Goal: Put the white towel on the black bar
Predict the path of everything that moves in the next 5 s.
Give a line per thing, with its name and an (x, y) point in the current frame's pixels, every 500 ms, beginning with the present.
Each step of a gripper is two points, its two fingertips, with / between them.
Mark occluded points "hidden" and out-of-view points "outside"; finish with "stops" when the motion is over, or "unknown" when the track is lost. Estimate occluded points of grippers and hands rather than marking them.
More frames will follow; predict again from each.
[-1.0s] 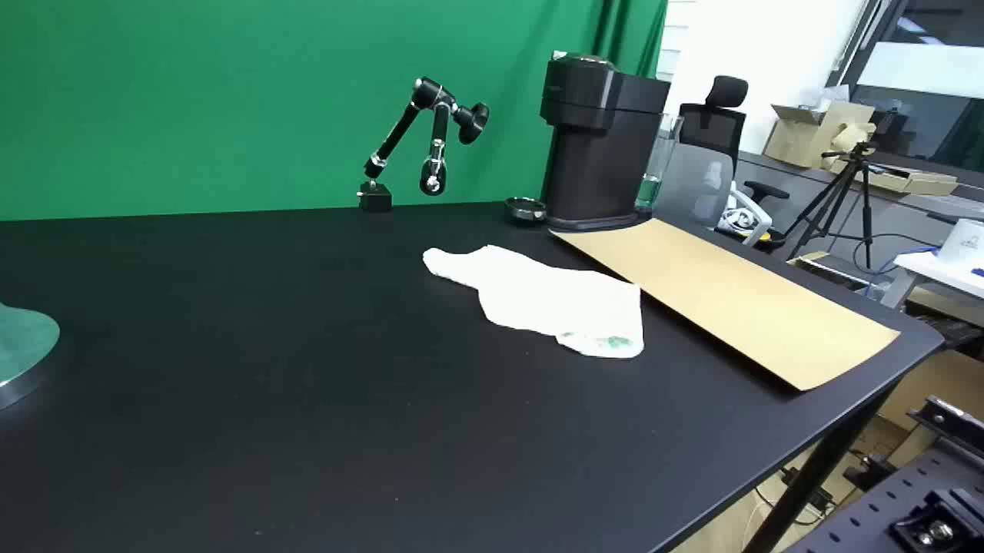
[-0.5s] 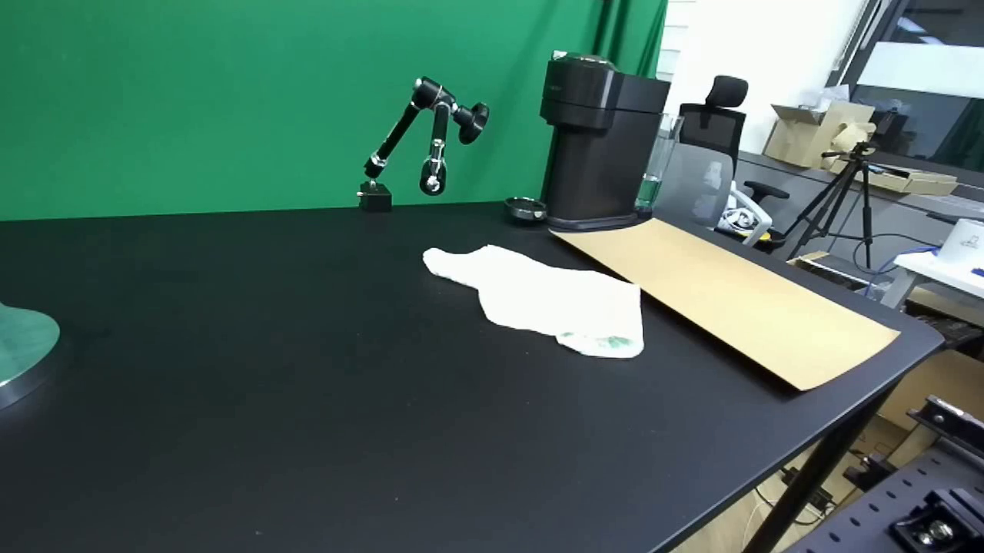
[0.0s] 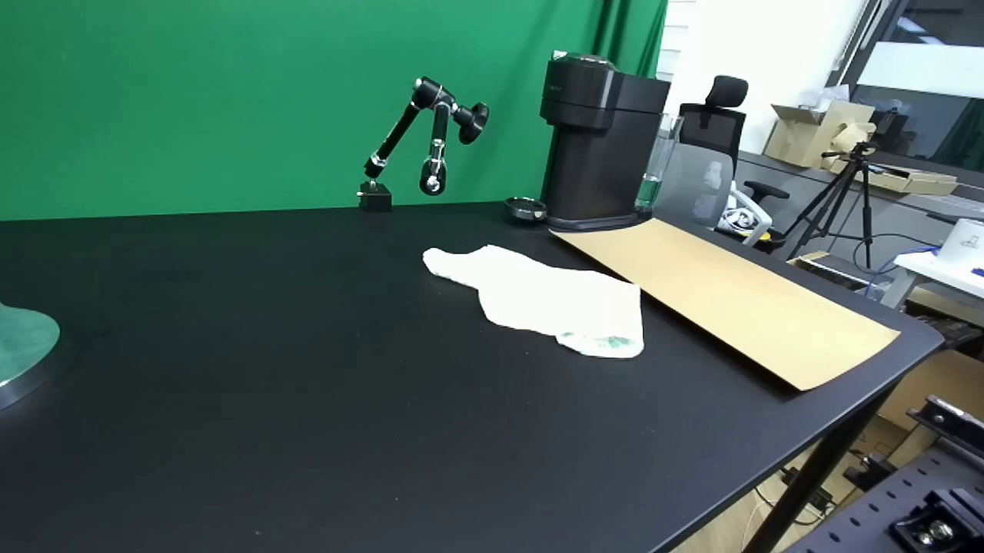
white towel: (549, 301) (549, 301) (549, 301) (549, 301) (549, 301) (549, 301) (549, 301) (550, 299) (546, 271) (515, 221) (452, 145)
gripper: outside (633, 71)/(570, 78) (633, 133)/(579, 148) (649, 187)/(605, 205) (655, 239)/(618, 258) (625, 256)/(591, 276) (602, 277)/(584, 289) (586, 287)/(585, 288) (578, 251)/(577, 251) (548, 143)/(547, 143) (457, 33)/(457, 33)

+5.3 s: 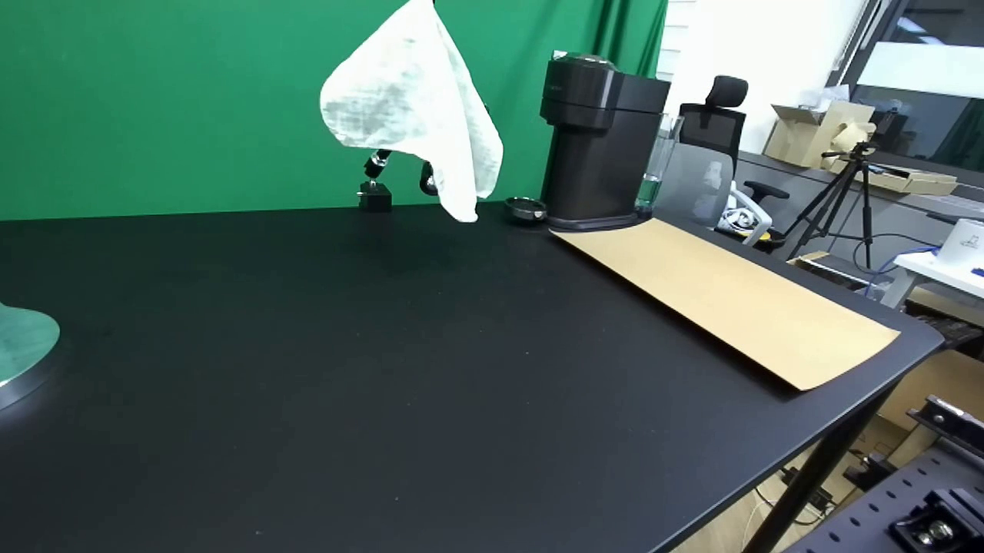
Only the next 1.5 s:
white towel: (418, 104) (414, 123) (441, 212) (434, 212)
gripper: (423, 1)/(422, 1) (404, 24)/(403, 24) (415, 58)/(385, 58) (433, 61)/(369, 62)

